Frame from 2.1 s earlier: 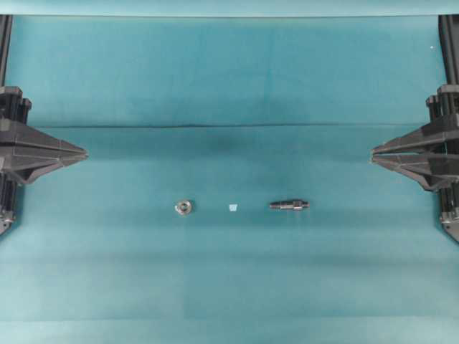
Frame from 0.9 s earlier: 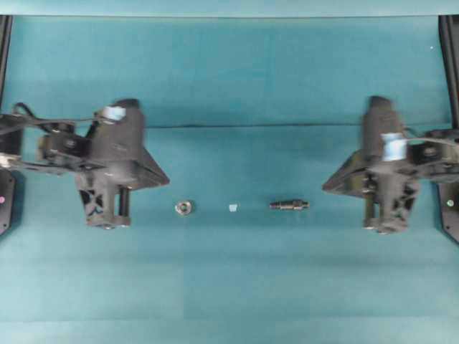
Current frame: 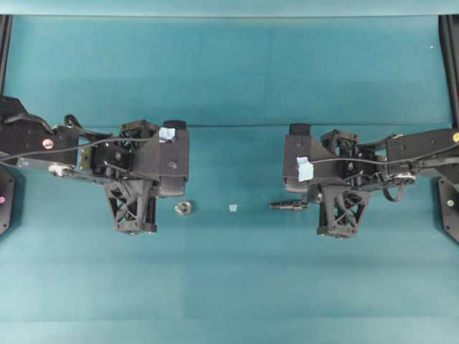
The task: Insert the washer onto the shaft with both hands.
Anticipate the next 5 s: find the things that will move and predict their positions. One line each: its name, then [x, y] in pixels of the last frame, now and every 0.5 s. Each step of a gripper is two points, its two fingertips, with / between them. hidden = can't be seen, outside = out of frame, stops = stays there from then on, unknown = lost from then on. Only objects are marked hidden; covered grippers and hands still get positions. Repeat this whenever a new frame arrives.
robot's left gripper: [184, 190]/[184, 192] [182, 181]/[181, 205] [182, 178]/[181, 221] [189, 185]/[189, 225] [188, 188]/[188, 227] [190, 188]/[191, 227] [190, 188]/[191, 227] [190, 188]/[191, 228] [190, 196]/[190, 221] [190, 202]/[190, 219] [190, 203]/[190, 220]
robot's right gripper: [306, 197]/[306, 197] [301, 214]/[303, 177] [299, 220]/[302, 173] [299, 226]/[300, 180] [298, 227]/[298, 182] [297, 228]/[297, 183] [297, 228]/[297, 183] [297, 228]/[297, 183] [297, 219]/[297, 192] [297, 212]/[296, 203] [296, 209]/[296, 203]

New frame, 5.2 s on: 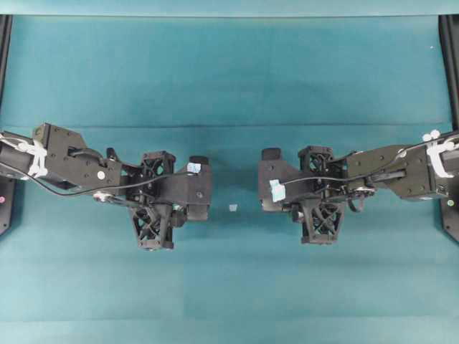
silver metal washer: [184, 208] [184, 208] [184, 208] hidden [188, 202] [196, 202] [207, 205] [222, 216] [227, 218] [231, 220] [236, 222]
dark threaded metal shaft: [289, 207] [289, 207] [289, 207] [283, 199] [275, 203] [271, 209] [269, 216] [264, 226] [261, 228] [257, 228] [253, 226]
robot's left gripper: [190, 204]/[190, 220] [190, 204]/[190, 220] [192, 204]/[191, 220] [190, 203]/[190, 220] [187, 194]/[187, 211] [198, 189]/[197, 208] [207, 192]/[207, 211] [225, 207]/[224, 225] [228, 208]/[228, 226] [232, 210]/[232, 229] [238, 212]/[237, 230]
robot's right gripper: [297, 207]/[296, 203] [298, 208]/[298, 203] [298, 206]/[298, 202] [291, 205]/[292, 200] [281, 201]/[281, 197] [278, 211]/[278, 207] [273, 219]/[273, 214] [270, 233]/[270, 228] [267, 233]/[267, 229] [263, 232]/[262, 227] [262, 230]/[262, 226]

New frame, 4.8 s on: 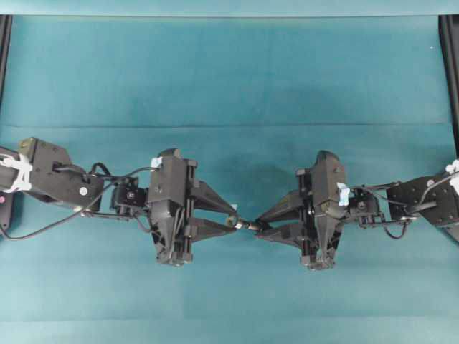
silver metal washer: [234, 222] [241, 223] stops
dark threaded metal shaft: [255, 226] [251, 225] [250, 225] [250, 225] [249, 224] stops
robot's left gripper: [236, 211]/[236, 230] [241, 212]/[240, 230] [244, 212]/[244, 231] [244, 213]/[243, 232] [244, 214]/[243, 232] [245, 214]/[244, 232] [246, 213]/[246, 231] [249, 199]/[249, 242] [239, 198]/[239, 240] [197, 191]/[195, 235] [184, 189]/[180, 234]
robot's right gripper: [262, 231]/[262, 227] [258, 230]/[258, 225] [255, 230]/[255, 226] [255, 229]/[255, 224] [251, 228]/[251, 223] stops

